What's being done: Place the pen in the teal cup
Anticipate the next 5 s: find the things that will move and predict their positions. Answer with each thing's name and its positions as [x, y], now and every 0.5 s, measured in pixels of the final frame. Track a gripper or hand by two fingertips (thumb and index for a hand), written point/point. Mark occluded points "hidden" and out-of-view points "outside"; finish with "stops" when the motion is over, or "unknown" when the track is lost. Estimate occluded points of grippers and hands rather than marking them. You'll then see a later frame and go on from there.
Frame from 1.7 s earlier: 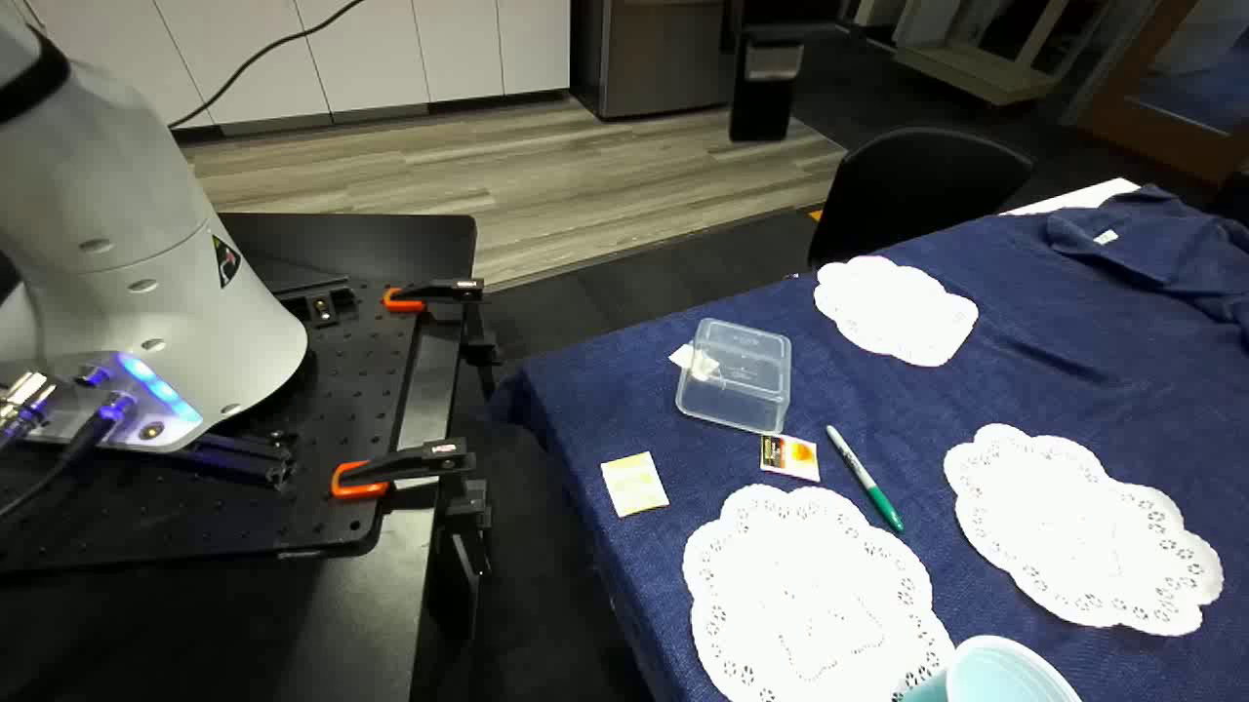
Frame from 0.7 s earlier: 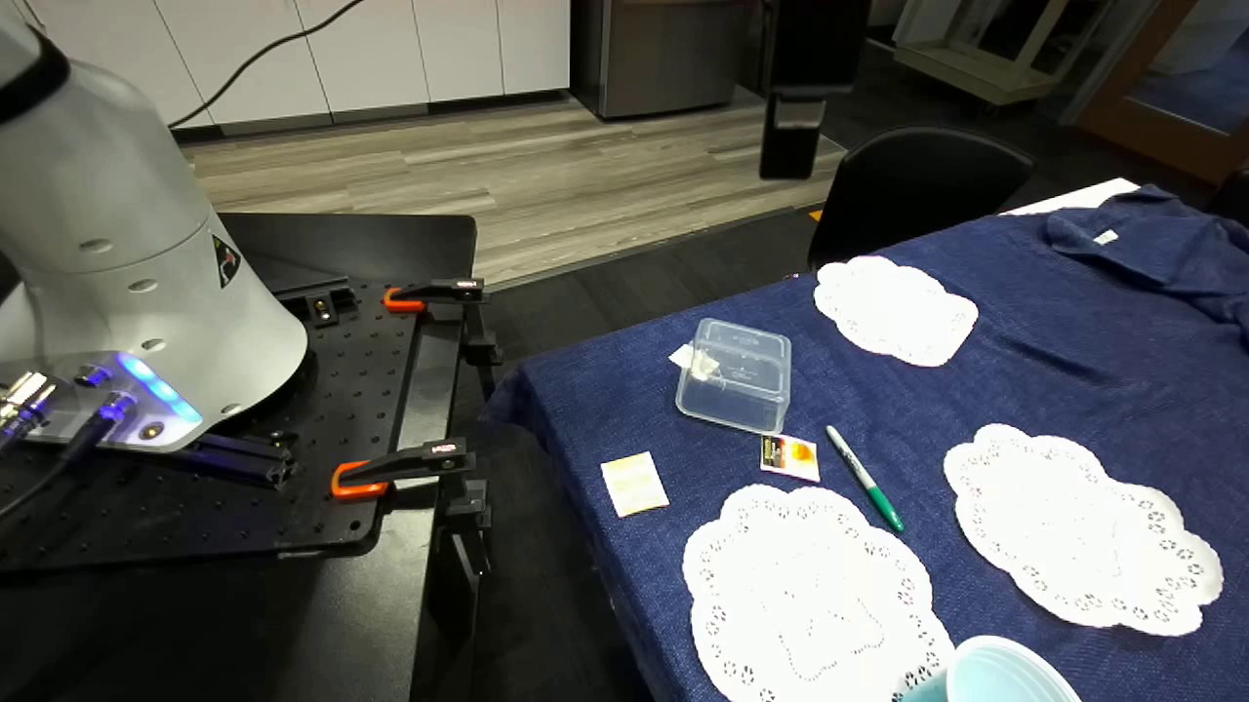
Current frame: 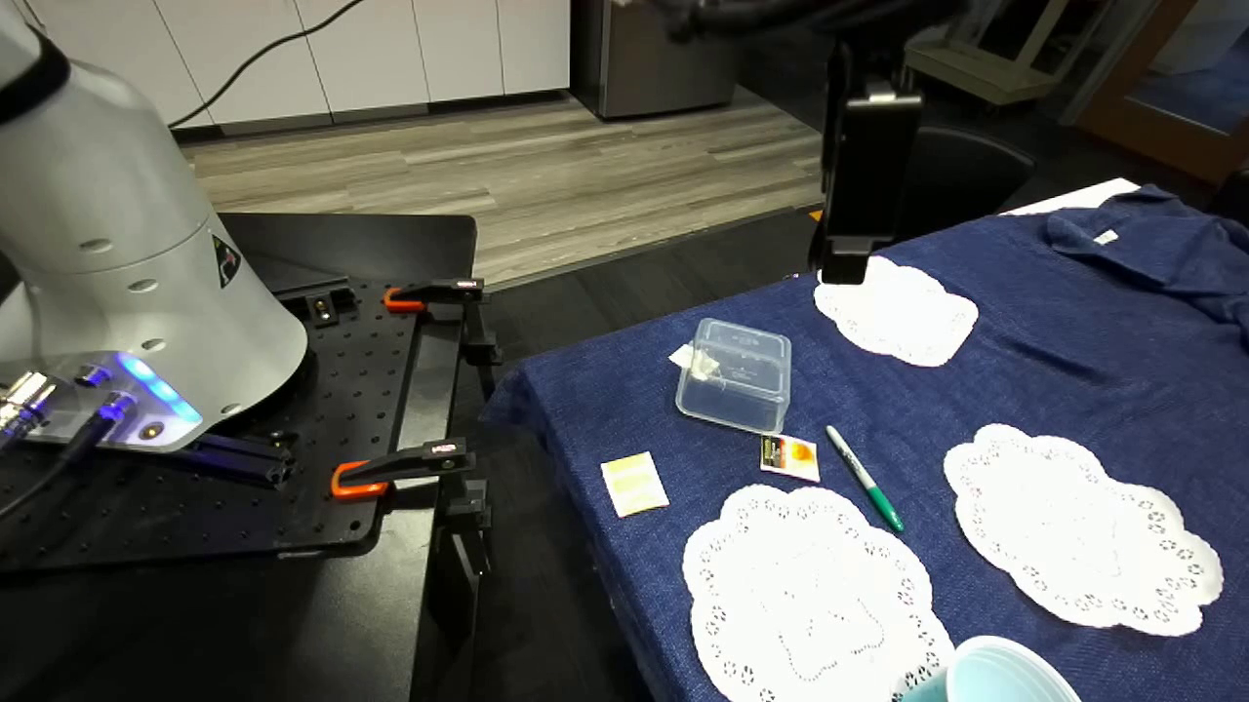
gripper: [851, 274]/[843, 191] [861, 344]/[864, 260] [866, 355]/[869, 273] [861, 350]/[873, 269] [838, 335]/[869, 263] [821, 379]/[864, 315] [820, 425]/[875, 373] [819, 449]/[879, 404] [812, 455]/[879, 416] [816, 452]/[891, 423] [814, 455]/[890, 427]

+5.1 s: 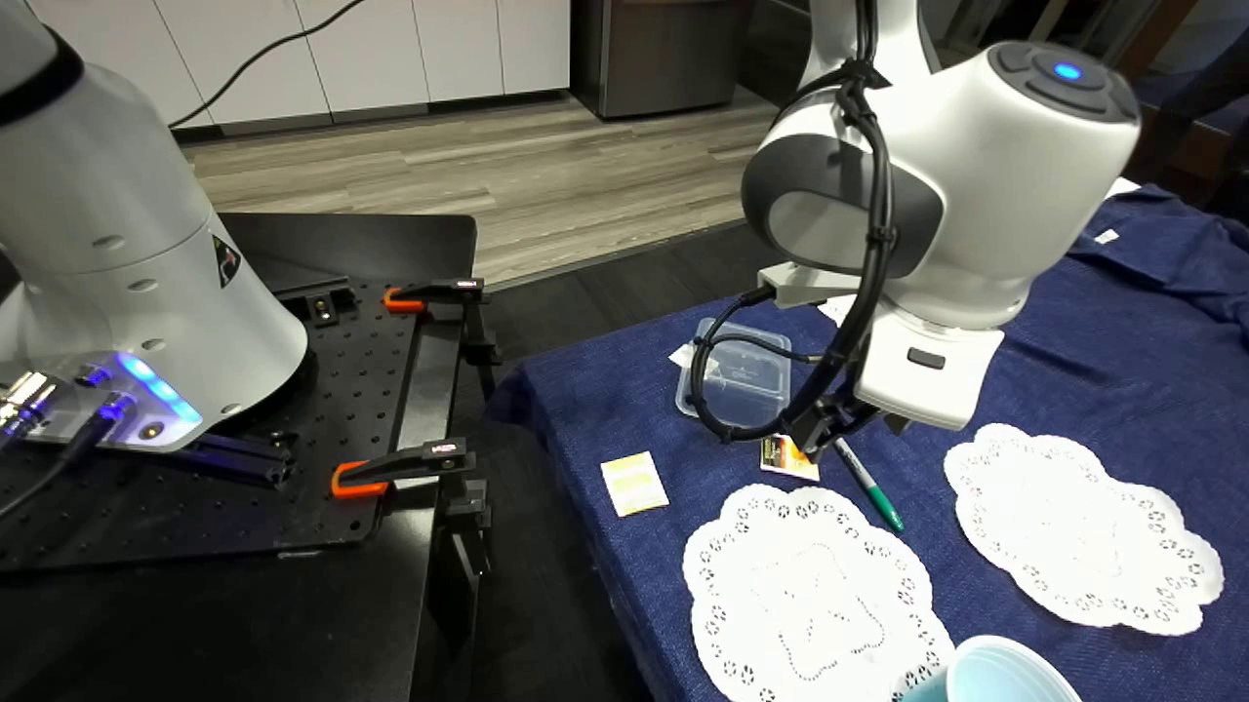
green and gray pen: [865, 478] [865, 478] [865, 478] [865, 478] [865, 478] [865, 478] [865, 478] [869, 481] [882, 472] [899, 467] [914, 448]
hand on the left: outside outside outside outside outside outside [492, 2]/[498, 8] outside [129, 21]/[119, 33] outside outside
hand on the right: outside outside [980, 37]/[982, 51] [845, 16]/[848, 27] outside outside [545, 25]/[554, 36] [300, 35]/[310, 48] [276, 38]/[289, 50] outside [96, 57]/[111, 66]
gripper: [814, 457]/[890, 429] [831, 485]/[907, 457] [857, 494]/[932, 465] [877, 465]/[947, 435] [841, 436]/[905, 409] [833, 449]/[890, 430] [837, 455]/[872, 445] [850, 456]/[859, 454] [858, 449]/[868, 447] [867, 436]/[877, 433] [877, 411]/[888, 406]

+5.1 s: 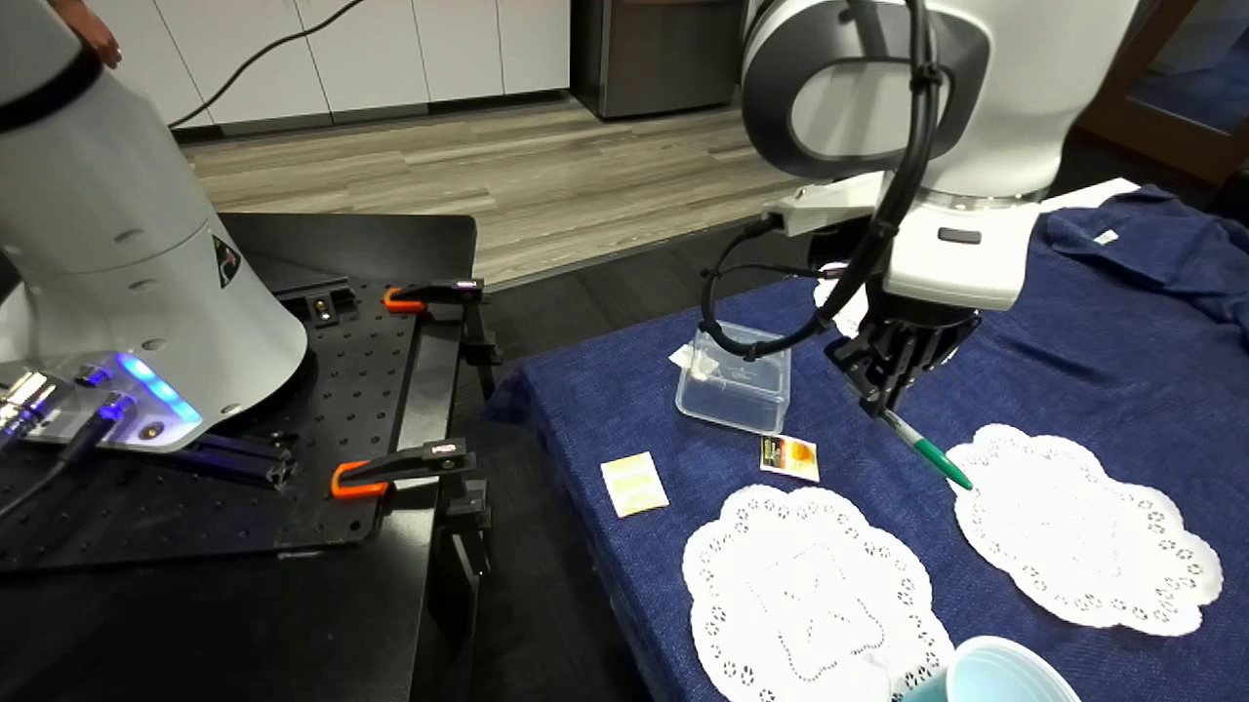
green and gray pen: [917, 441] [890, 506] [857, 525] [857, 561] [867, 613] [883, 673] hidden hidden hidden hidden hidden
gripper: [875, 410]/[886, 405] [858, 472]/[871, 471] [837, 489]/[851, 494] [819, 506]/[834, 517] [862, 604]/[880, 616] [850, 626]/[868, 637] outside outside outside [1081, 698]/[1101, 700] outside

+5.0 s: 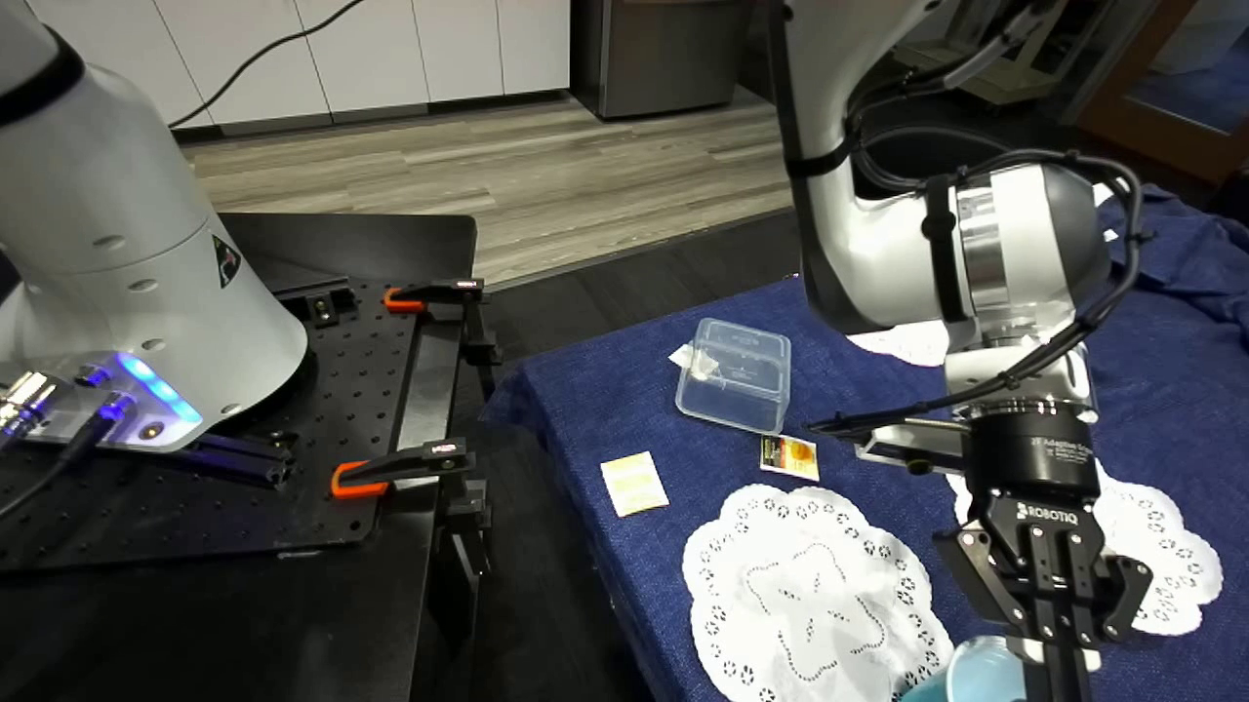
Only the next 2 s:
gripper: outside [1015, 693]/outside [971, 670]/[1090, 694] [954, 660]/[1080, 689] [931, 614]/[1089, 658]

